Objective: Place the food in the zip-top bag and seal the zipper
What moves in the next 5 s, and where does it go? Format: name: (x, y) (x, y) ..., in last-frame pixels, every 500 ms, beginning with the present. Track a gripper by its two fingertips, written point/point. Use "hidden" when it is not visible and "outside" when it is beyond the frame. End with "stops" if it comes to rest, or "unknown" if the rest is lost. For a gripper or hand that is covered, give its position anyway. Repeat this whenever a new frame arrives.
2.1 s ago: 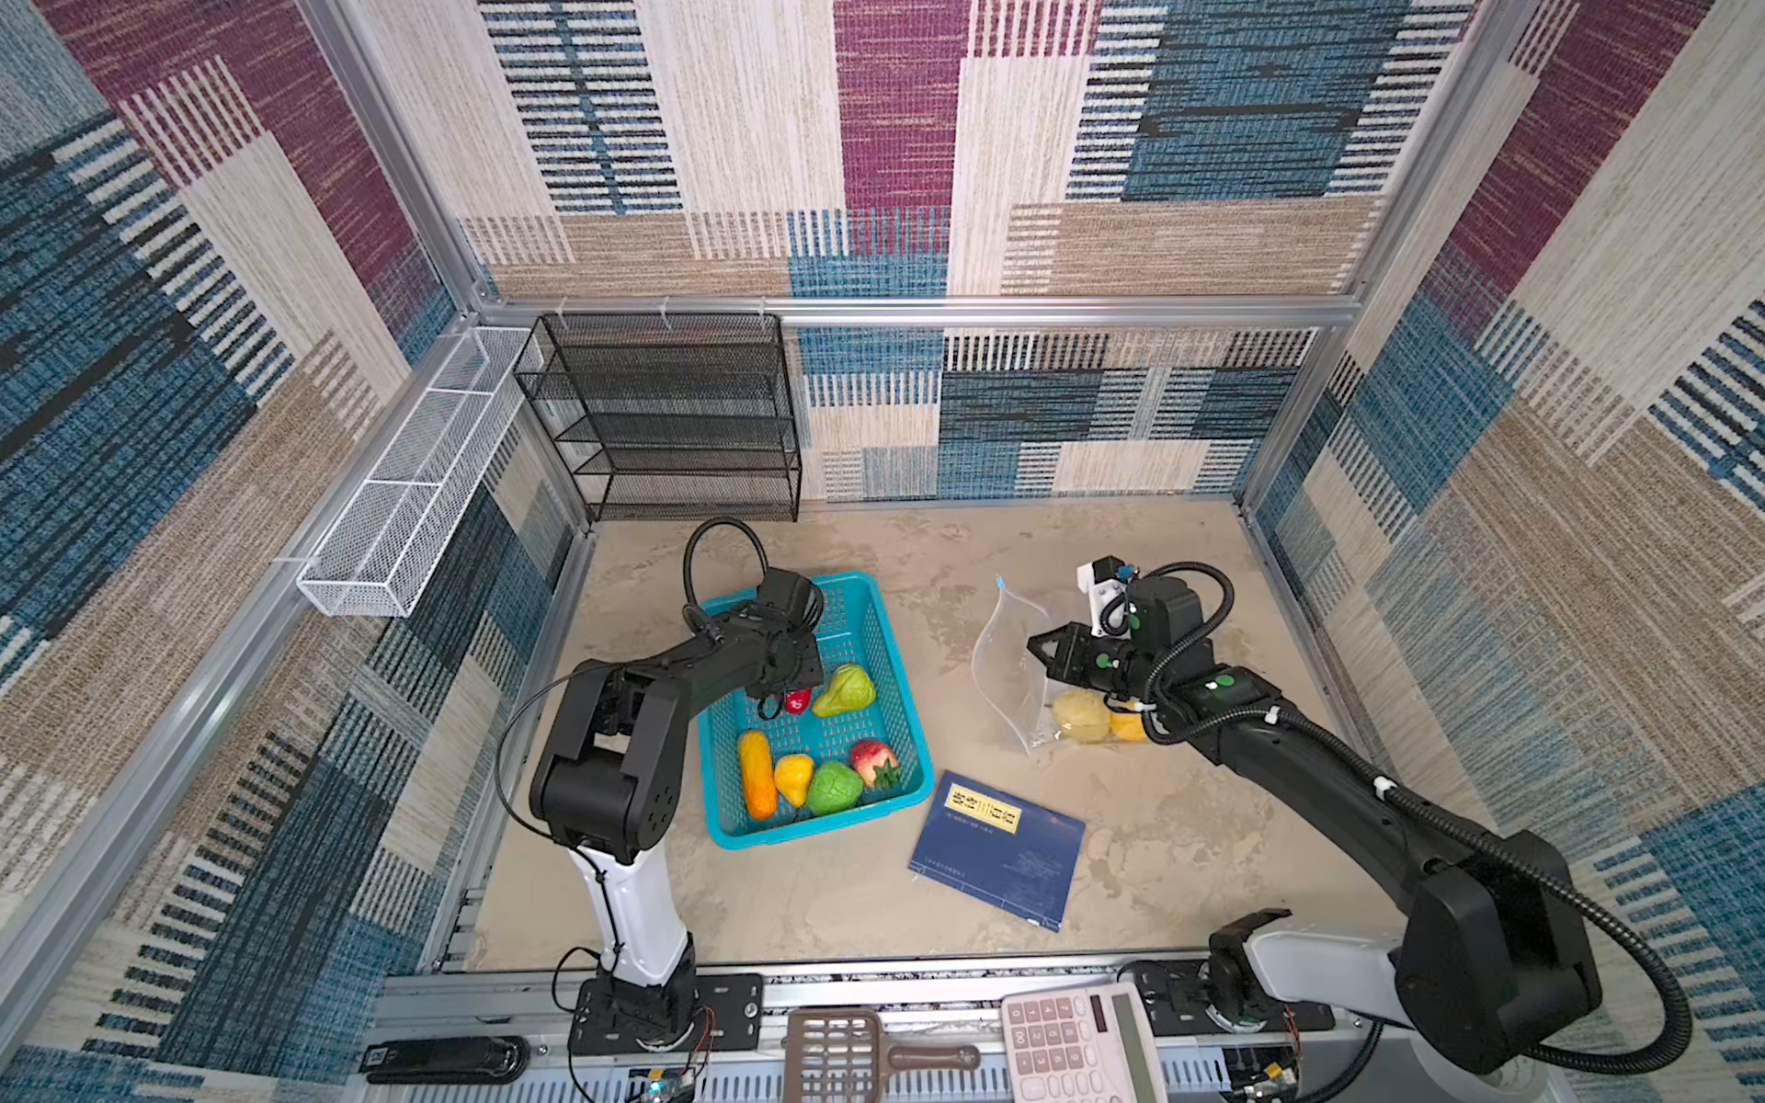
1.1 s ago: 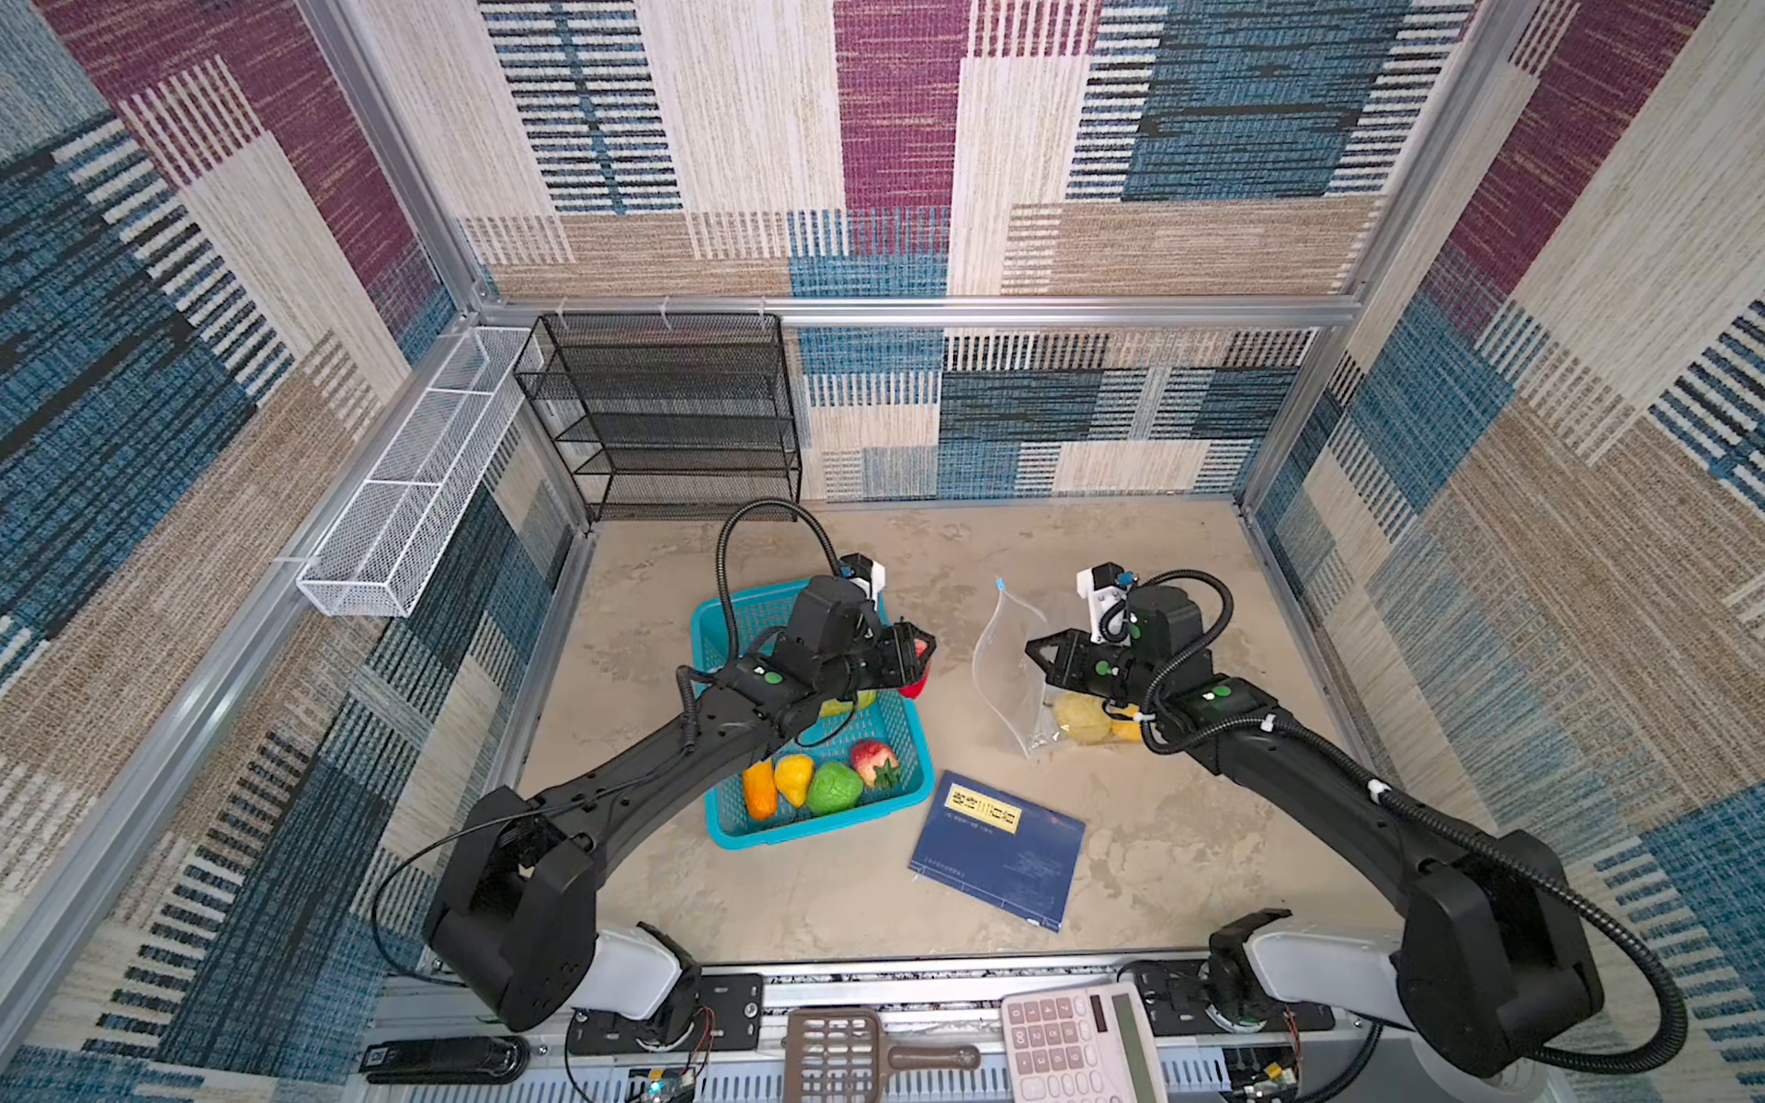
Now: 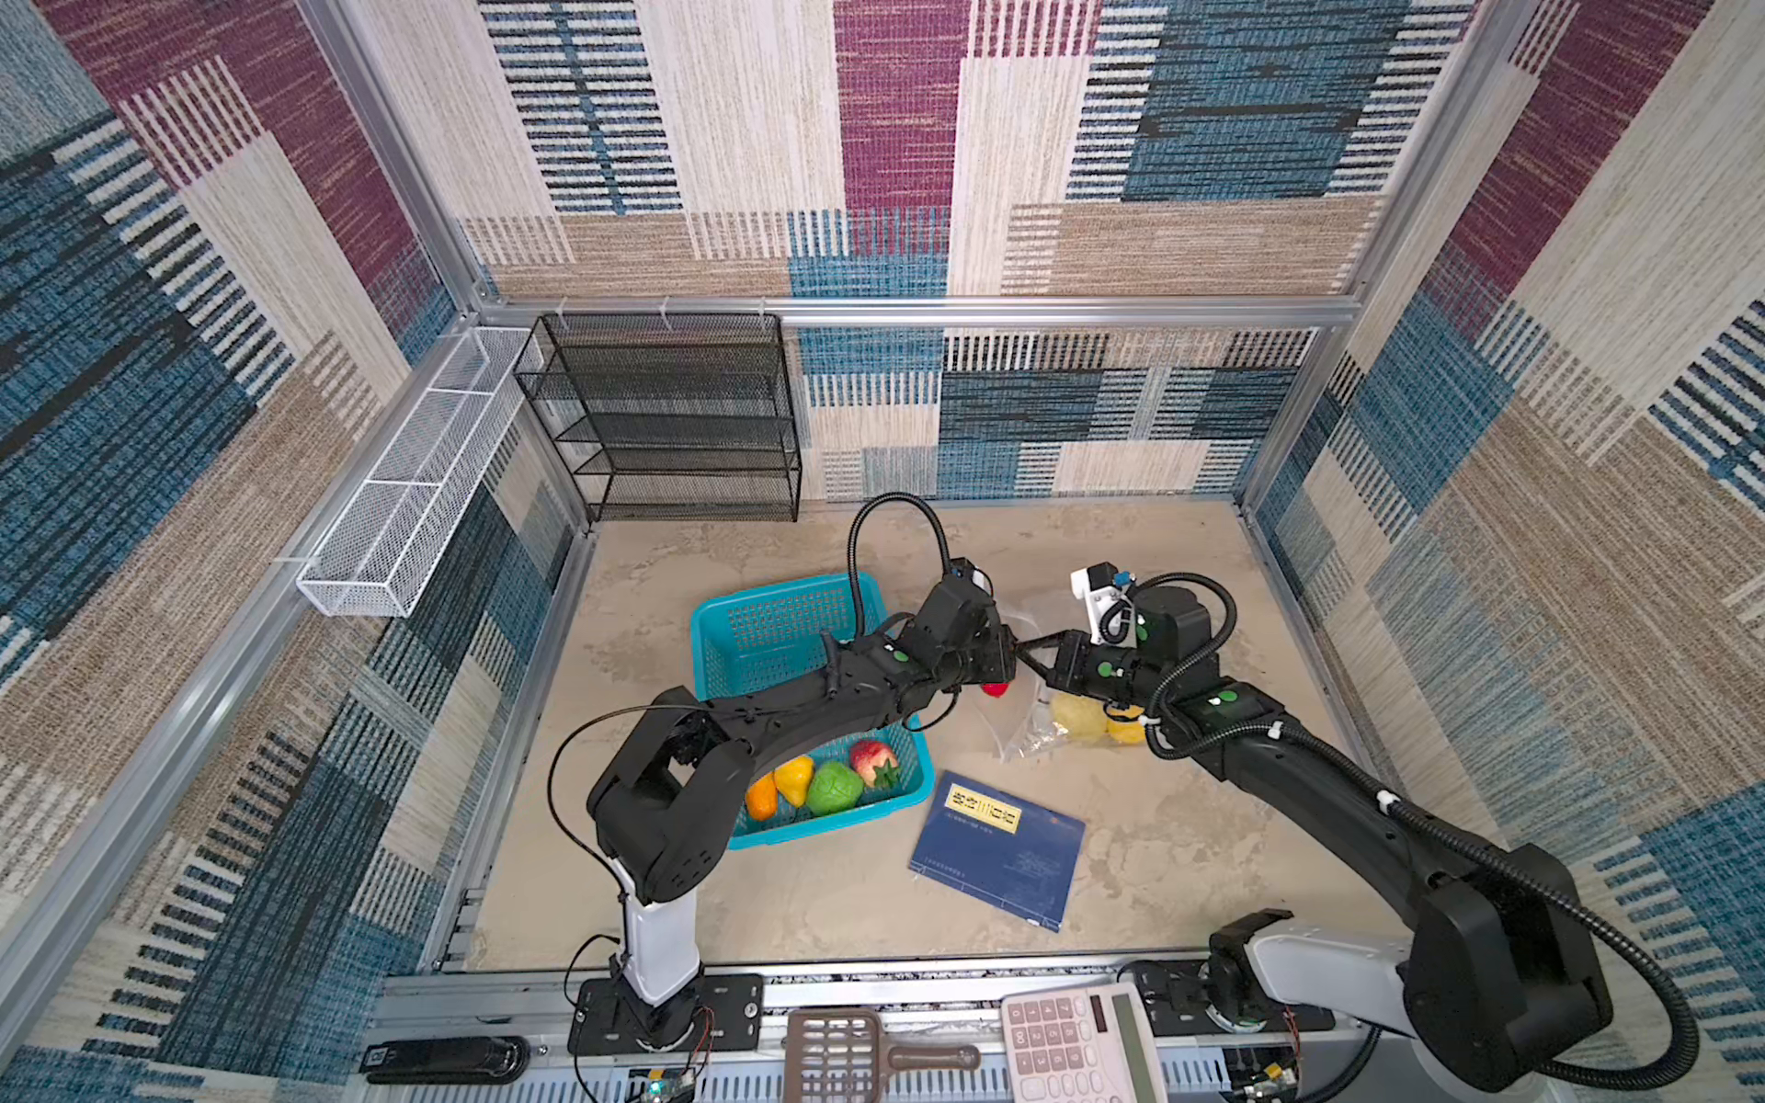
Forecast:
red strawberry: (993, 678) (1004, 703) (1010, 705) (1020, 713) (1033, 720) (1046, 724) stops
yellow-green pear: hidden hidden hidden (847, 689) (847, 689) (847, 689) (838, 689) (833, 689) (833, 684) (836, 662) (938, 662)
robot's left gripper: (984, 650)/(1019, 648) (968, 664)/(1016, 664) (959, 660)/(1012, 661) (859, 656)/(919, 655) (801, 670)/(862, 678) (805, 677)/(863, 693) (799, 665)/(856, 677) (808, 673)/(857, 681) (814, 665)/(852, 671) (823, 638)/(862, 640) (917, 643)/(956, 645)

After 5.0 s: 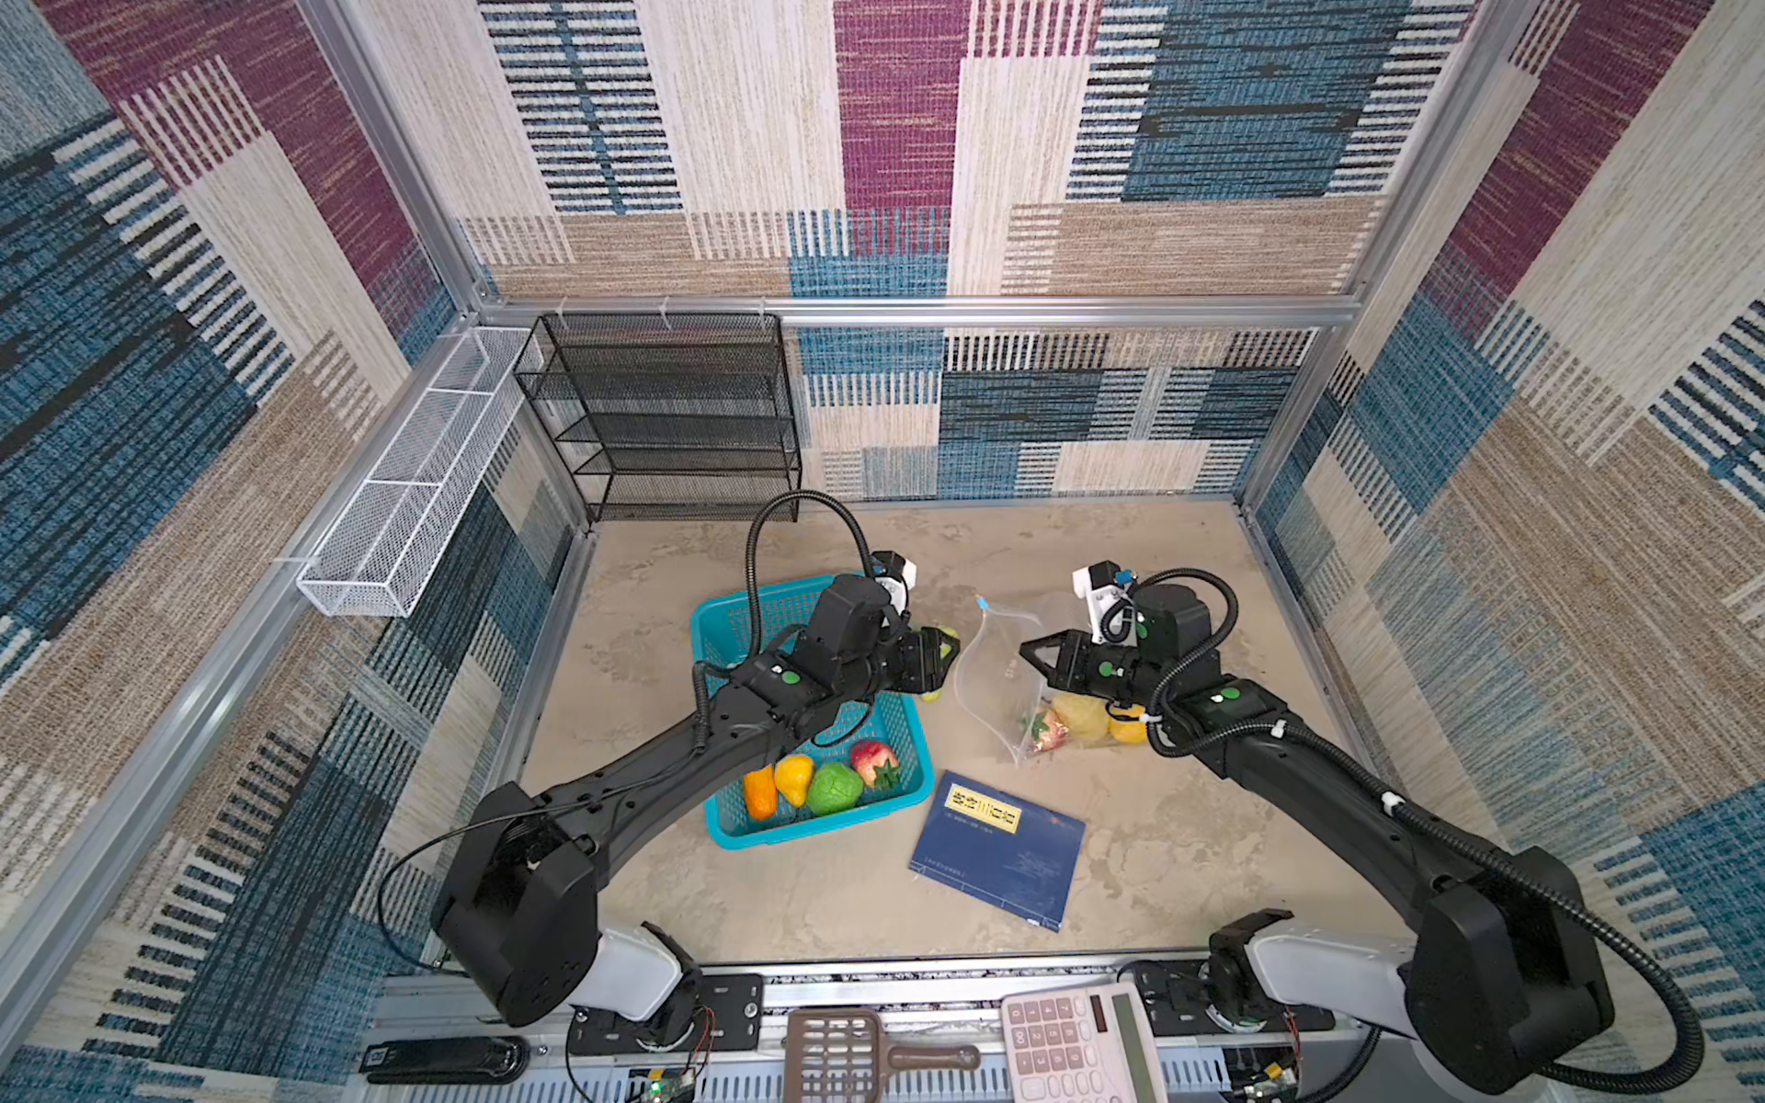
red strawberry: (1048, 725) (1047, 725) (1044, 725) (1043, 725) (1047, 725) hidden hidden hidden (1111, 731) (1083, 753) (1072, 761)
yellow-green pear: (938, 662) (975, 672) (992, 684) (1004, 703) (1008, 701) (1003, 686) (992, 661) (982, 637) (1062, 685) (1056, 717) (1047, 726)
clear zip-top bag: (1042, 689) (1049, 689) (1052, 689) (1053, 689) (1051, 687) (1042, 672) (1027, 648) (1012, 623) (1063, 653) (1055, 681) (1042, 692)
pale yellow potato: (1081, 717) (1080, 716) (1079, 715) (1079, 714) (1082, 712) hidden hidden hidden (1128, 695) (1106, 713) (1098, 720)
small round orange: (1125, 725) (1125, 725) (1125, 725) (1126, 725) (1129, 725) hidden hidden hidden (1150, 750) (1128, 765) (1120, 769)
robot's left gripper: (917, 643)/(956, 645) (973, 649)/(1010, 650) (984, 661)/(1022, 663) (978, 658)/(1028, 660) (931, 679)/(980, 683) (959, 683)/(983, 685) (964, 656)/(965, 656) (948, 592)/(949, 592) (984, 608)/(985, 609) (972, 643)/(973, 643) (866, 648)/(913, 648)
robot's right gripper: (1022, 649)/(1022, 649) (1020, 645)/(1020, 645) (1022, 645)/(1022, 645) (1022, 644)/(1022, 644) (1024, 646)/(1024, 646) (1027, 640)/(1027, 640) (1035, 631)/(1035, 631) (1071, 586)/(1071, 586) (1108, 563)/(1108, 563) (1069, 613)/(1069, 613) (1045, 628)/(1045, 628)

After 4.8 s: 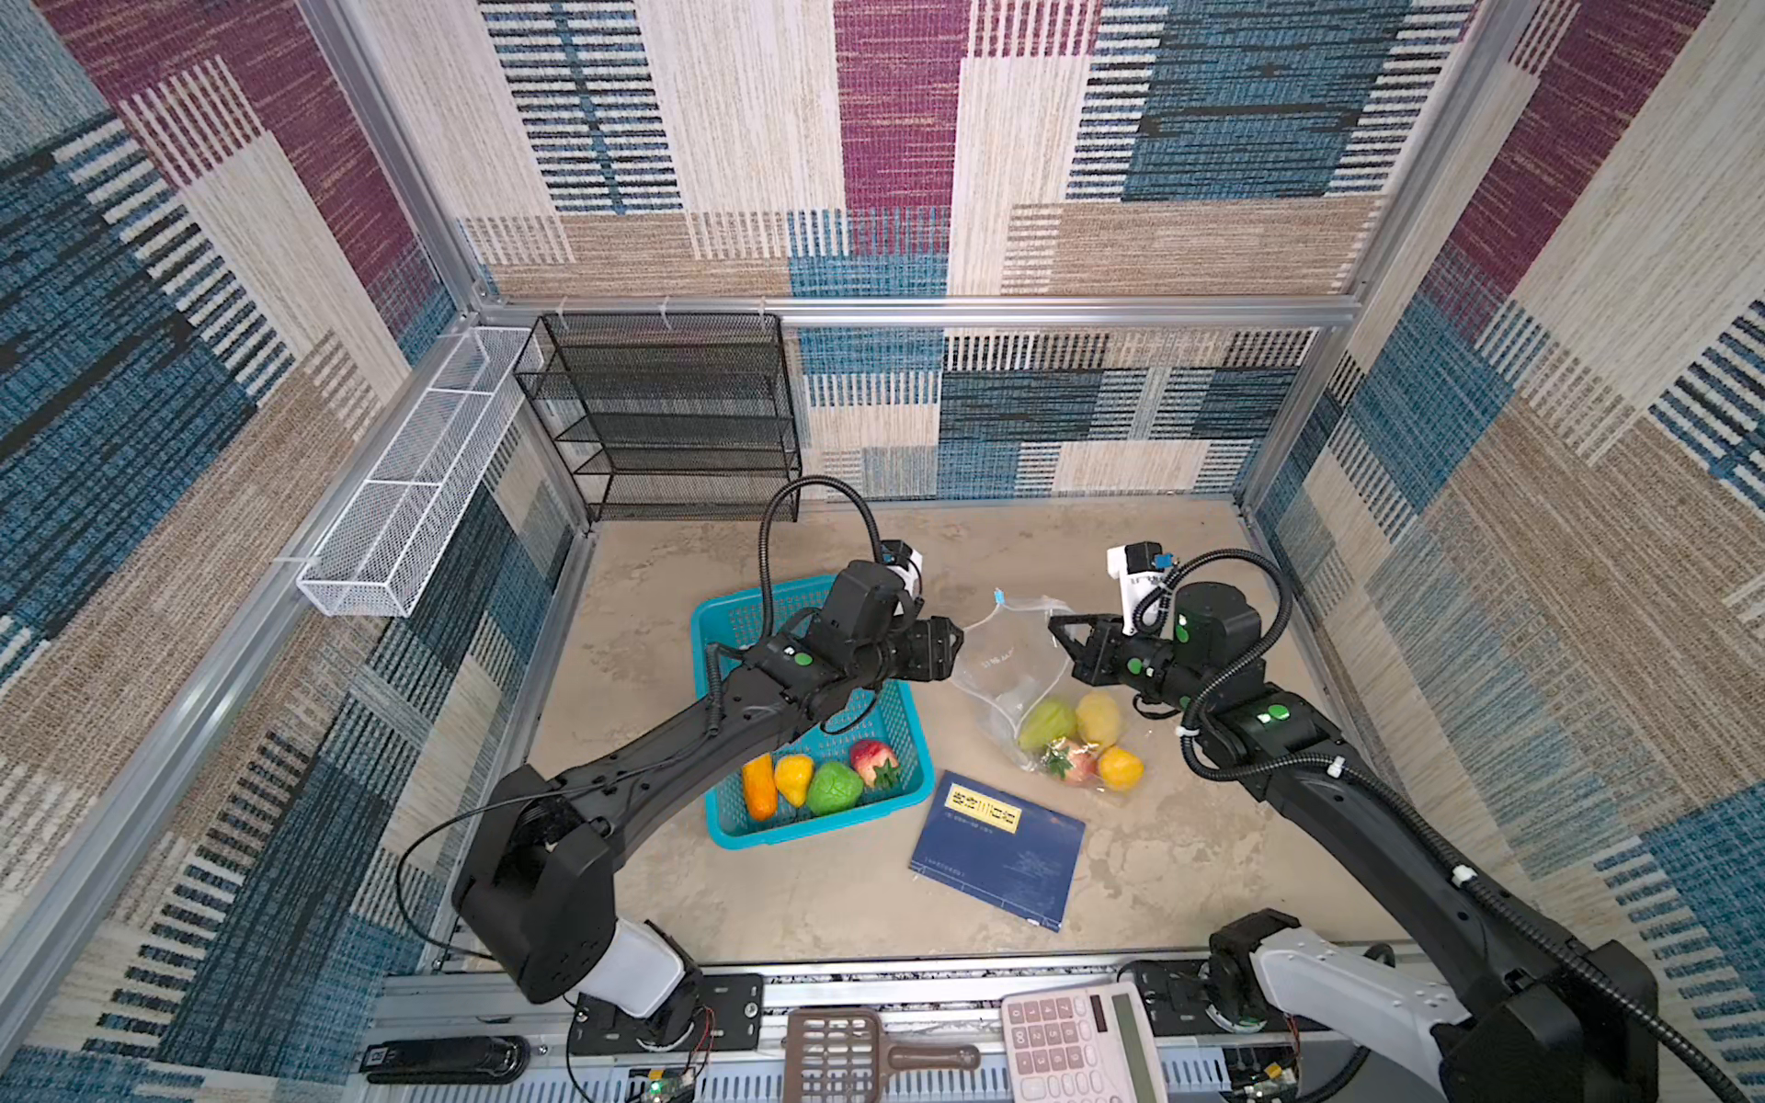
bumpy green fruit: (833, 789) (833, 789) (833, 789) hidden hidden hidden hidden hidden (985, 660) hidden hidden
robot's left gripper: (913, 634)/(959, 637) (812, 710)/(861, 708) (794, 783)/(848, 781) (802, 788)/(859, 788) (807, 790)/(858, 791) (811, 775)/(852, 775) (808, 720)/(848, 718) (914, 655)/(945, 658) (973, 642)/(1004, 647) (982, 654)/(1018, 665) (959, 664)/(1003, 676)

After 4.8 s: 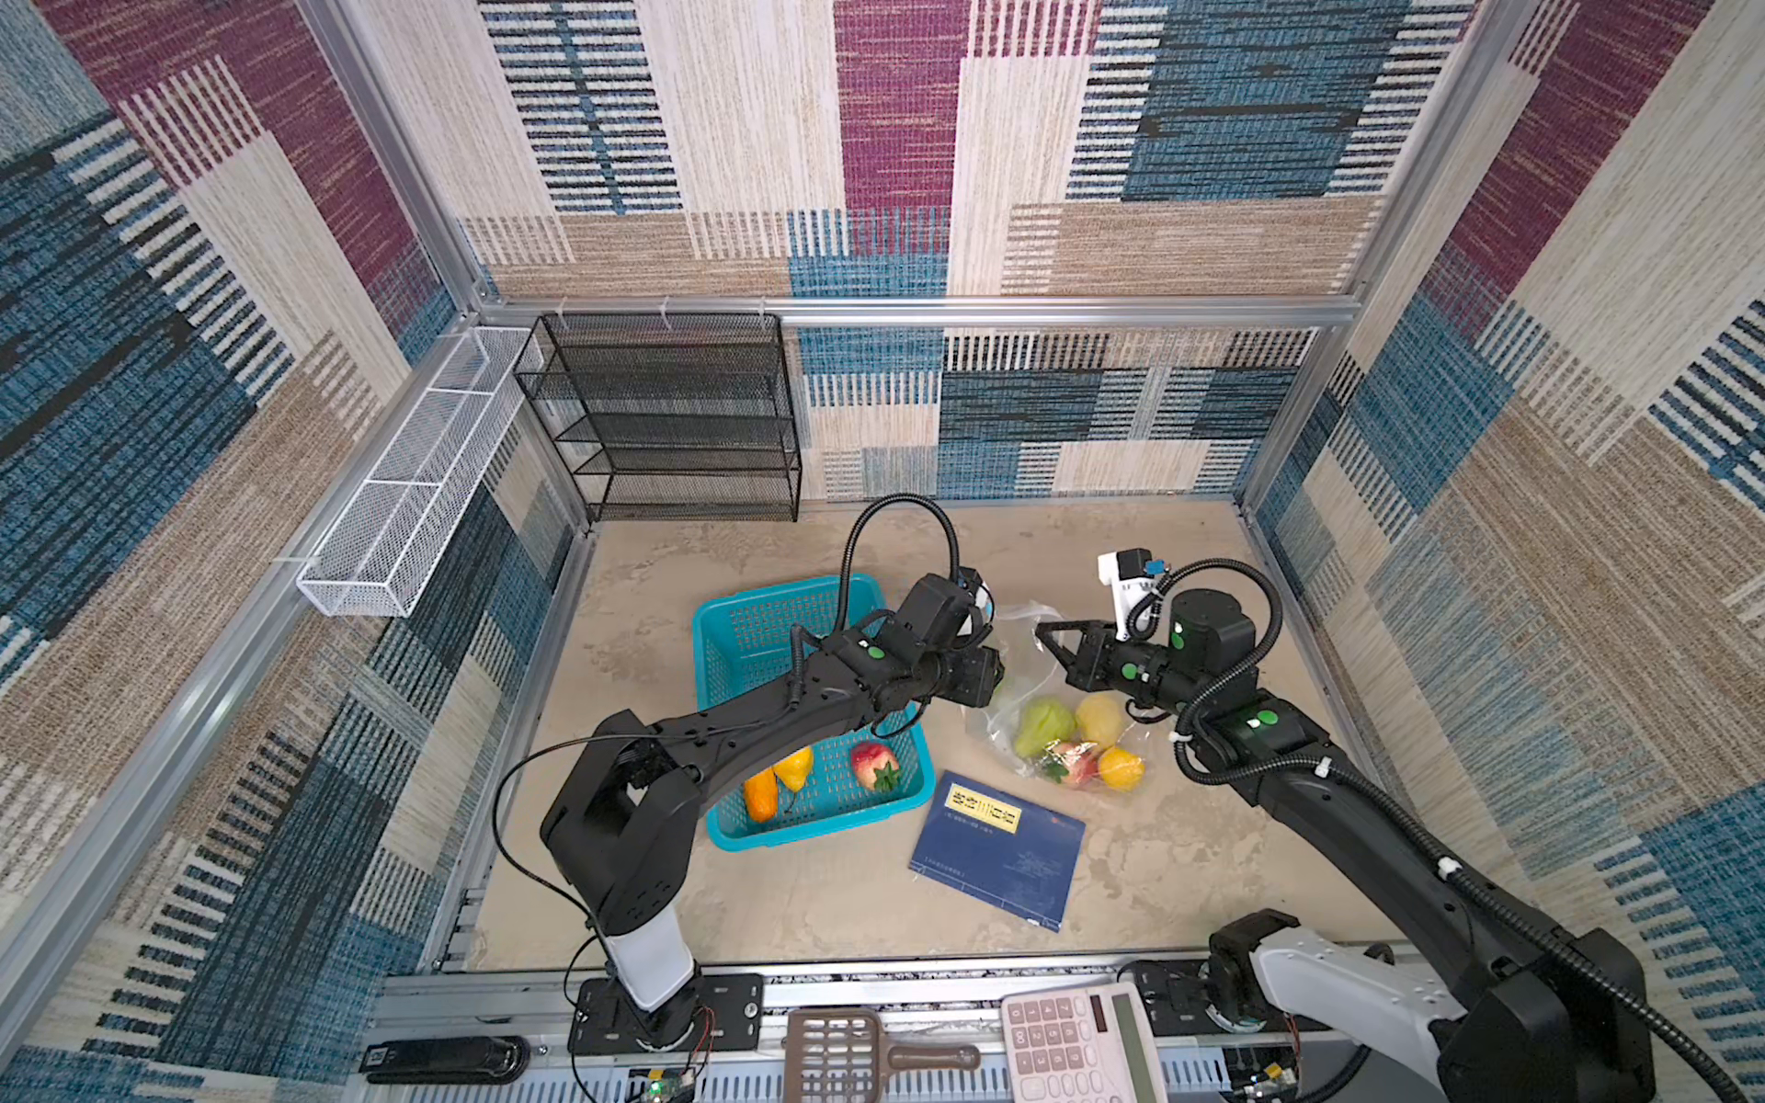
bumpy green fruit: hidden (996, 689) (1004, 706) (1015, 727) stops
robot's left gripper: (963, 663)/(1001, 674) (959, 658)/(1007, 670) (924, 655)/(975, 664) (858, 678)/(908, 679) (838, 746)/(888, 749) (848, 768)/(898, 773) (816, 766)/(868, 774) (829, 748)/(883, 755) (845, 748)/(898, 758) stops

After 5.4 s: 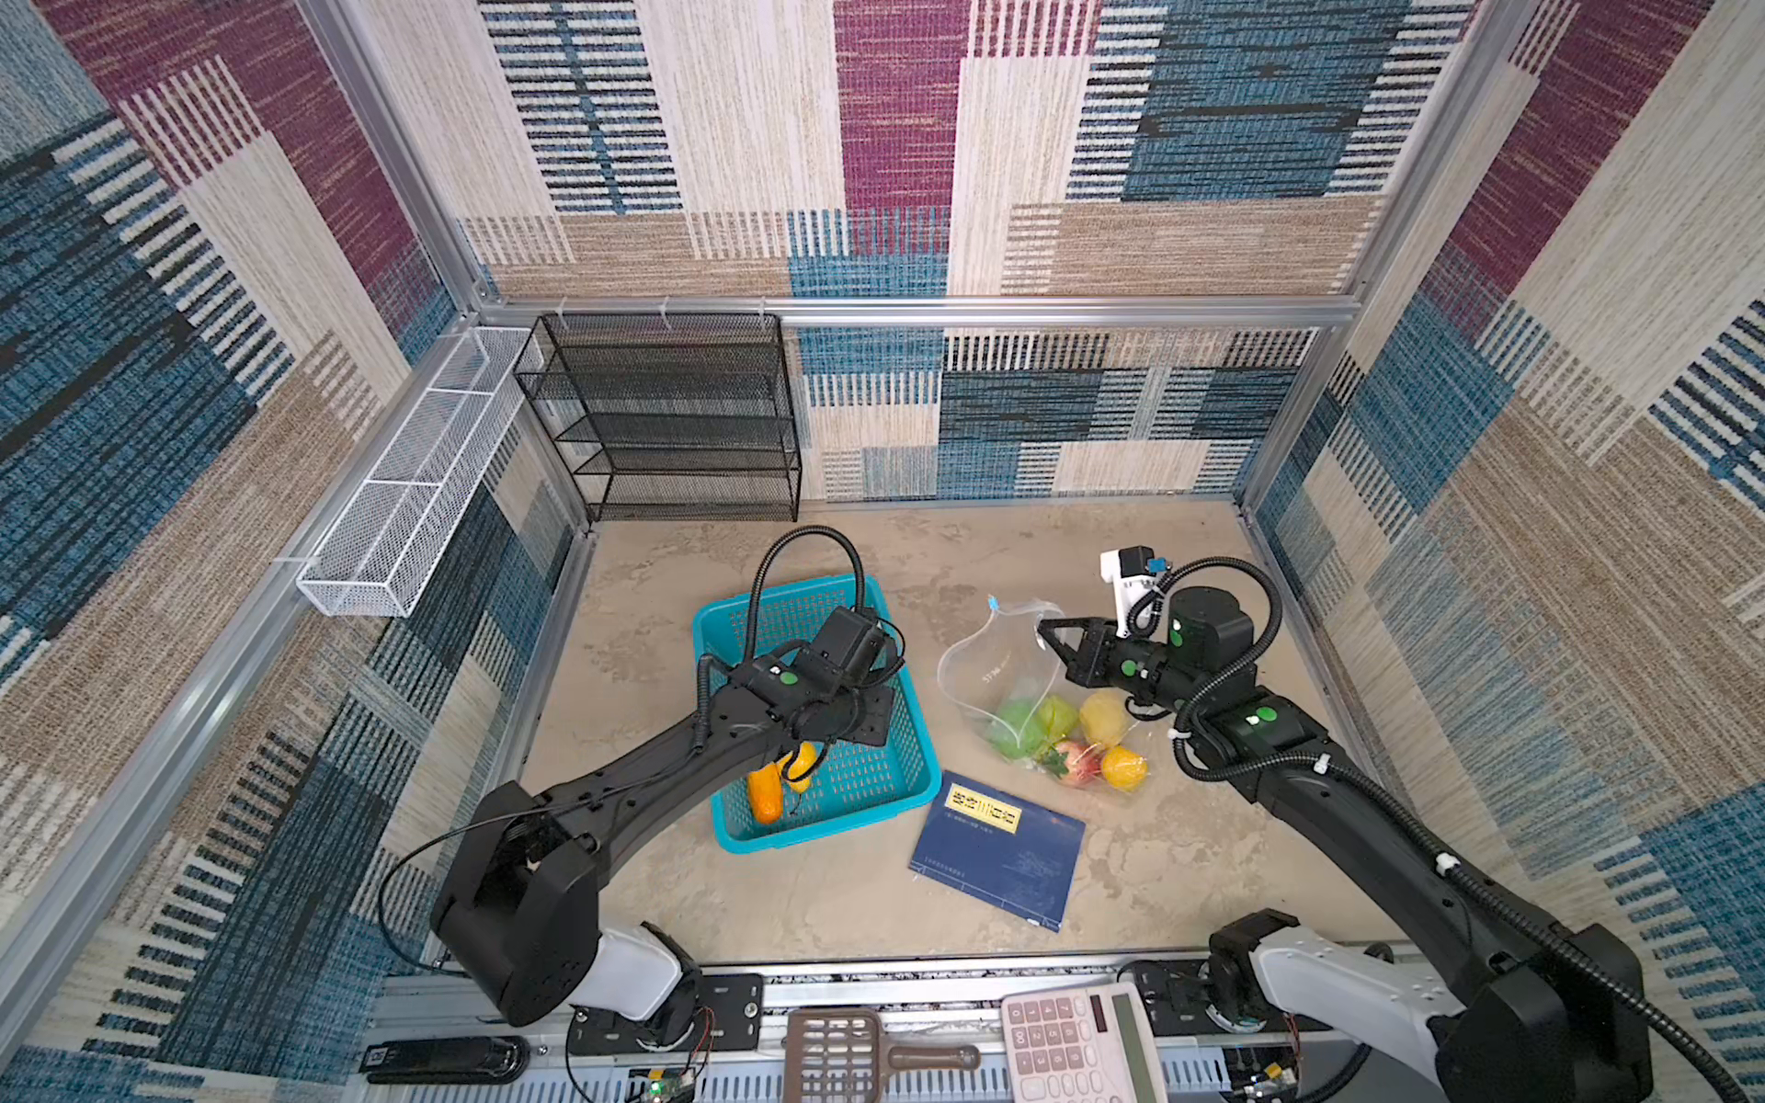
red strawberry: (1073, 761) (1073, 761) (1074, 761) (1075, 761) (1076, 761) (1076, 761) (1076, 761) (1070, 761) (990, 733) (1015, 725) (1077, 732)
yellow-green pear: (1051, 720) (1051, 720) (1052, 719) (1053, 718) (1054, 717) (1054, 717) (1054, 717) (1051, 714) hidden (1001, 678) (1054, 682)
bumpy green fruit: (1018, 731) (1018, 731) (1020, 731) (1023, 731) (1026, 731) (1026, 731) (1026, 731) (1023, 725) (971, 703) (1054, 689) (1101, 692)
large red strawberry: hidden (910, 656) hidden hidden hidden hidden (987, 692) (987, 692) (968, 651) (1045, 634) (1095, 645)
clear zip-top bag: (1037, 695) (1037, 695) (1042, 697) (1046, 699) (1051, 700) (1048, 699) (1045, 698) (1042, 692) (998, 648) (1029, 648) (1057, 659)
pale yellow potato: (1103, 720) (1103, 720) (1104, 720) (1105, 720) (1106, 720) (1106, 720) (1106, 720) (1103, 720) hidden (1034, 665) hidden
small round orange: (1122, 769) (1122, 769) (1123, 769) (1124, 769) (1125, 769) (1125, 769) (1125, 769) (1120, 769) (1018, 731) (1054, 728) (1121, 727)
robot's left gripper: (849, 708)/(886, 715) (896, 663)/(931, 672) (978, 658)/(1010, 670) (988, 665)/(1023, 674) (974, 670)/(1020, 683) (937, 663)/(987, 676) (907, 669)/(950, 672) (955, 663)/(957, 663) (942, 612)/(943, 612) (970, 599)/(971, 599) (984, 651)/(985, 650)
robot's right gripper: (1041, 626)/(1041, 626) (1040, 627)/(1040, 627) (1041, 628)/(1041, 628) (1042, 628)/(1042, 628) (1042, 630)/(1042, 630) (1043, 631)/(1043, 631) (1042, 631)/(1042, 631) (1046, 629)/(1046, 629) (1052, 591)/(1052, 591) (1092, 572)/(1092, 572) (1083, 596)/(1083, 596)

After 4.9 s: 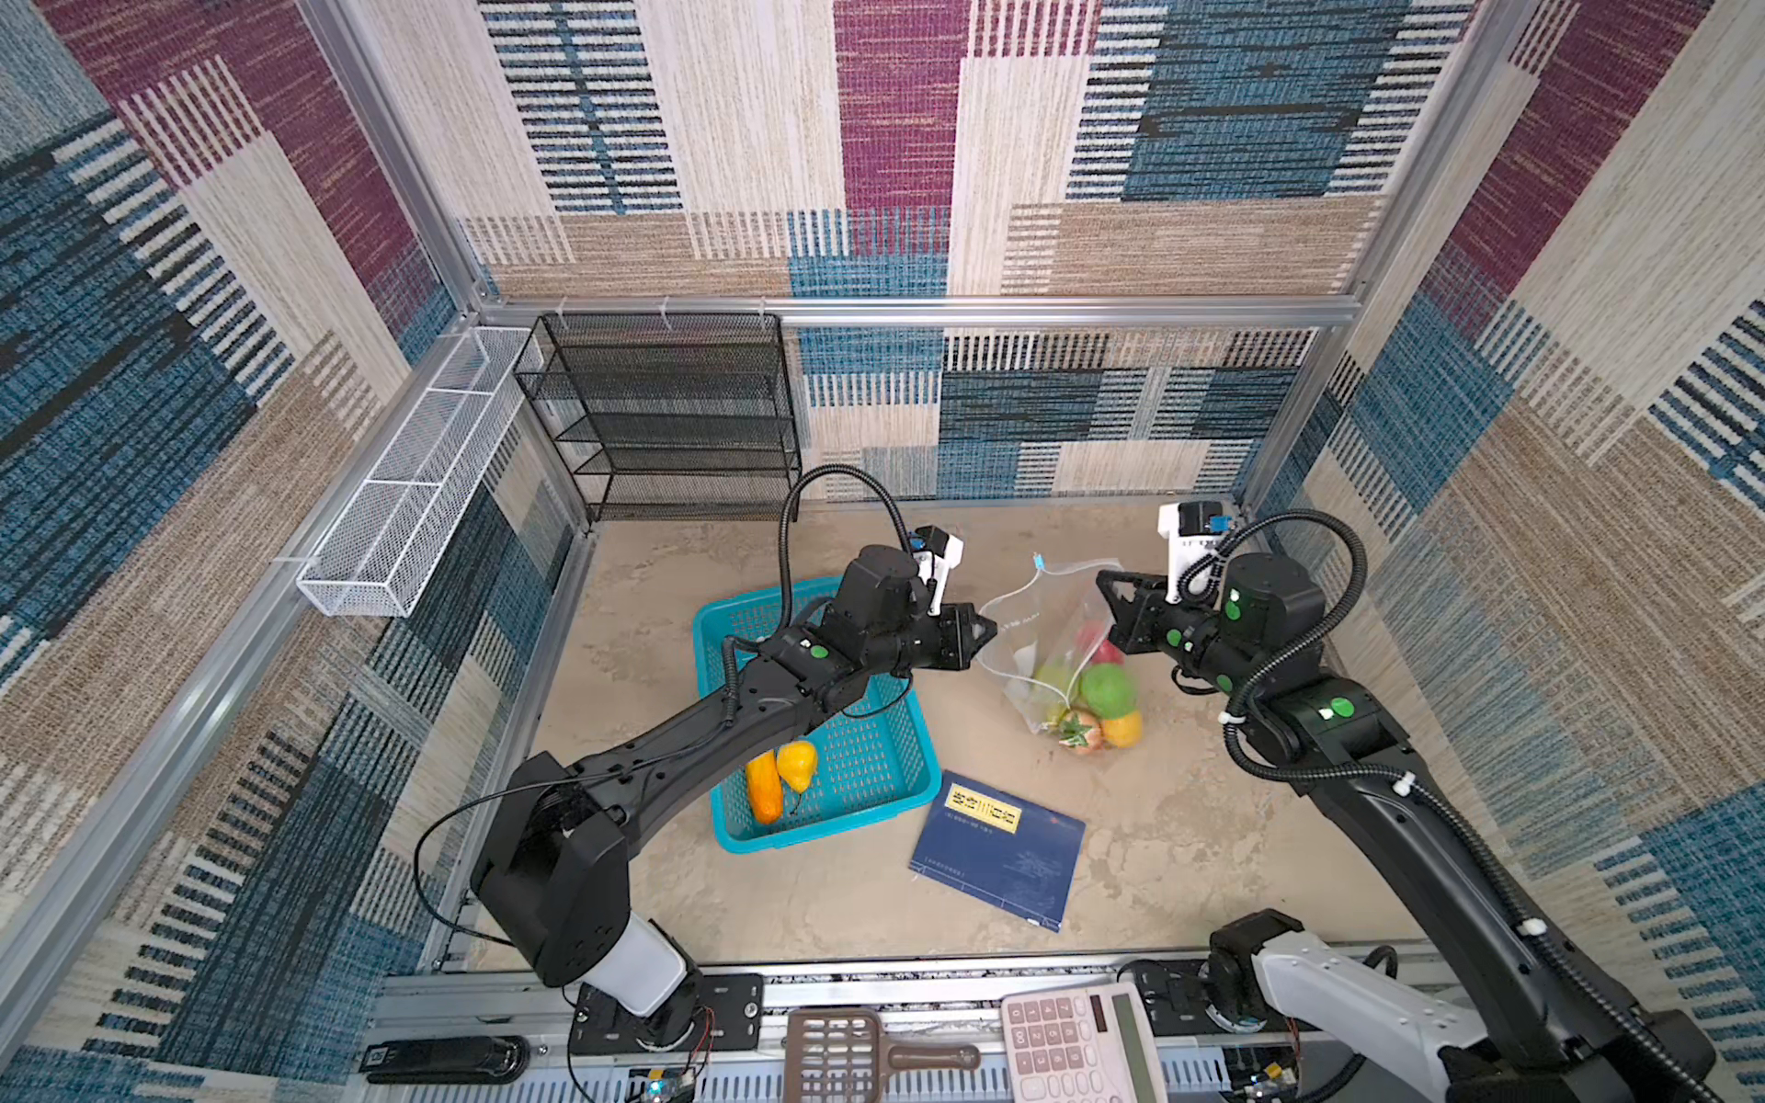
large red strawberry: (1100, 645) (1073, 645) stops
small yellow pear: (797, 767) (797, 767) (797, 767) (797, 767) (804, 764) (807, 762) (808, 761) (812, 737) hidden (974, 665) (1004, 665)
clear zip-top bag: (1062, 654) (1040, 681) (1033, 683) (1031, 684) (1031, 684) (1031, 684) (1031, 684) (1031, 684) (1033, 684) (1040, 684) (1048, 684)
robot's left gripper: (994, 629)/(995, 629) (932, 651)/(956, 648) (824, 686)/(867, 678) (774, 749)/(824, 738) (779, 752)/(829, 742) (792, 748)/(841, 741) (793, 762)/(839, 758) (806, 737)/(838, 735) (854, 666)/(885, 666) (970, 653)/(999, 664) (1001, 653)/(1030, 665)
robot's right gripper: (1099, 577)/(1099, 577) (1041, 626)/(1041, 626) stops

